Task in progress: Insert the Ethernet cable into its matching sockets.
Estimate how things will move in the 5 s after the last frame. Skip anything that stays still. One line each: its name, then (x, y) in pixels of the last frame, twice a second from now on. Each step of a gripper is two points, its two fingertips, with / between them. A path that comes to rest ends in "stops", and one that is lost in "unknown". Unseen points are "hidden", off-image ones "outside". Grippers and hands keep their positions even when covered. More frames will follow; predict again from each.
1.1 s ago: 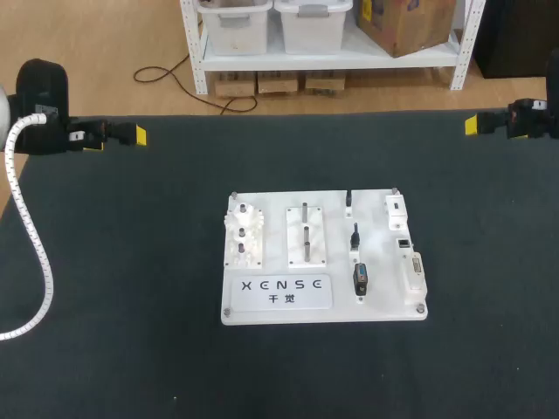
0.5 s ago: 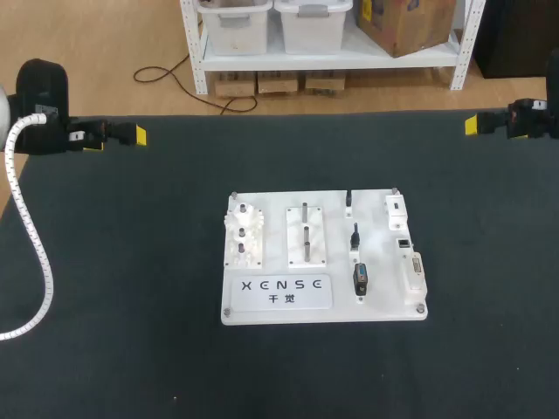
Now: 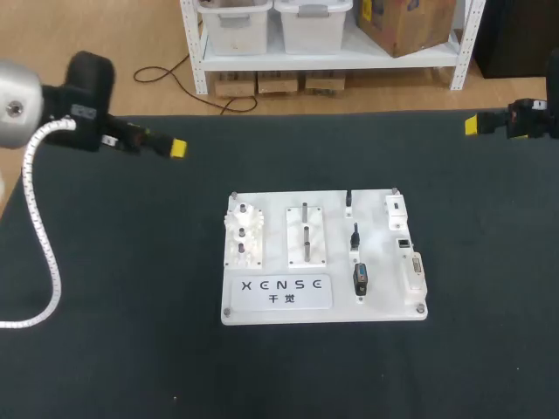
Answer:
robot's left gripper: (146, 137)/(181, 150) (204, 168)/(218, 197) (240, 185)/(234, 224) (257, 196)/(260, 235) (259, 199)/(267, 239) stops
robot's right gripper: (469, 129)/(508, 132) (469, 129)/(508, 132) (469, 129)/(508, 132) (469, 129)/(508, 132) (469, 129)/(508, 132) (454, 127)/(493, 129) (379, 150)/(427, 154) (346, 204)/(401, 200) (338, 231)/(391, 227) (339, 240)/(381, 235) (353, 238)/(360, 238)

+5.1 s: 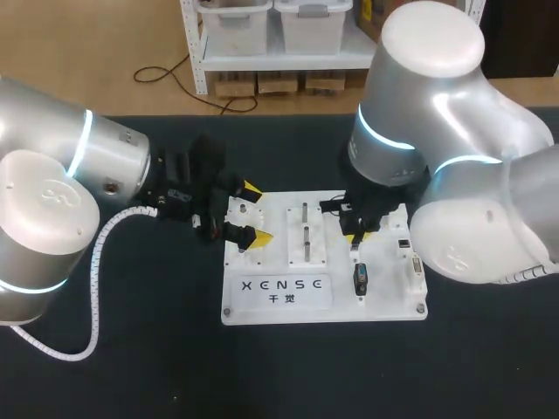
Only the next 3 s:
black Ethernet plug: (357, 238) (378, 228) (404, 216) (408, 224) (410, 229) stops
robot's right gripper: (353, 238)/(360, 237) (366, 219)/(374, 218) (399, 216)/(407, 215) (406, 225)/(414, 225) (405, 229)/(412, 228) stops

